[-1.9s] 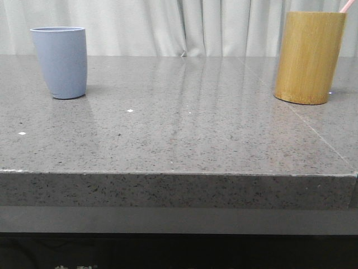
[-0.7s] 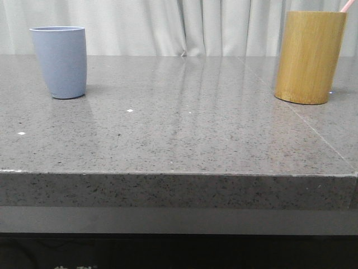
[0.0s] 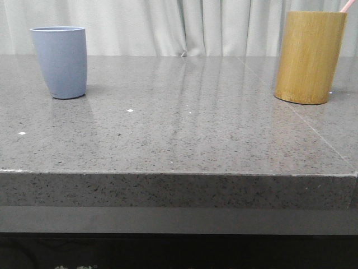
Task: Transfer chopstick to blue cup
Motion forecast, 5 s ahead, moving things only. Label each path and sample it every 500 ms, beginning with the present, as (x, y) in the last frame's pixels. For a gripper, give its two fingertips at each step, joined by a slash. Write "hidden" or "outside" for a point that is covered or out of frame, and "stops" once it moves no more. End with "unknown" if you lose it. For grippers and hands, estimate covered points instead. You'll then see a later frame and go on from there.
blue cup: (62, 62) (62, 62) (62, 62) (62, 62) (62, 62) (62, 62) (62, 61) (67, 57) (147, 15) (198, 45) (217, 59)
black gripper: outside outside outside outside outside (20, 24)/(59, 27) (34, 44)/(55, 44) (37, 38)/(54, 38) outside (191, 36)/(208, 35) (190, 39)/(211, 39)

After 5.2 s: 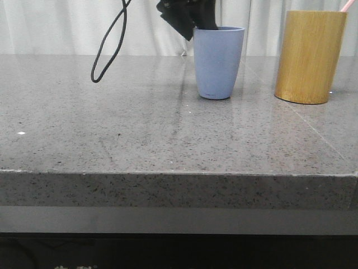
pink chopstick: (338, 20) (338, 20) (338, 20) (338, 20) (338, 20) (338, 20) (337, 18) (334, 14) (331, 9) (297, 6) (272, 10)

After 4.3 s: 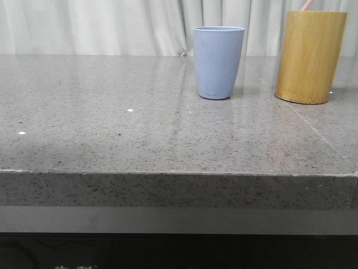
pink chopstick: (307, 4) (282, 8) (257, 12) (243, 18) (244, 21) stops

